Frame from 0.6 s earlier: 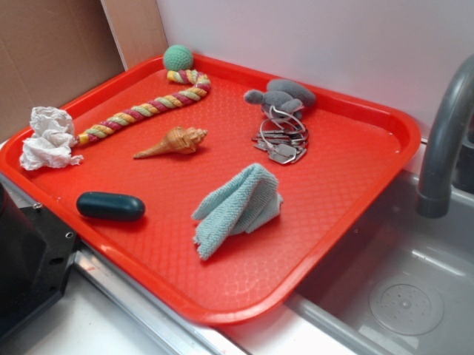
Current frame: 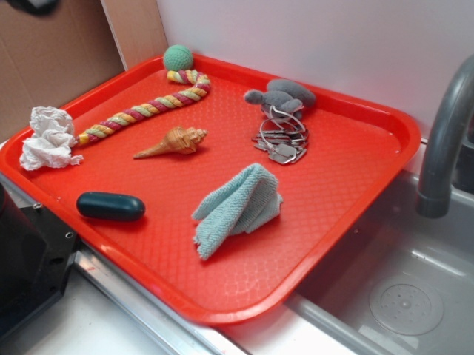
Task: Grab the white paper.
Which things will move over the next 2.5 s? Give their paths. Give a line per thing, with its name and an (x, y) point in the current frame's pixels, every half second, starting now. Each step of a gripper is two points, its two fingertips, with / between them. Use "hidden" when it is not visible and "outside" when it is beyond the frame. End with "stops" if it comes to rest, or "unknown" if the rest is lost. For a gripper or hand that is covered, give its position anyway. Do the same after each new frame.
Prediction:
crumpled white paper: (50, 140) (50, 140) (50, 140) (68, 139) (61, 131) (52, 98)
multicolored twisted rope toy: (153, 106) (153, 106) (153, 106) (159, 106) stops
robot's right gripper: outside/(34, 5) outside/(35, 110) (24, 132)/(55, 146) (67, 137)/(90, 159) (70, 135)/(85, 147) (44, 97)/(54, 104)

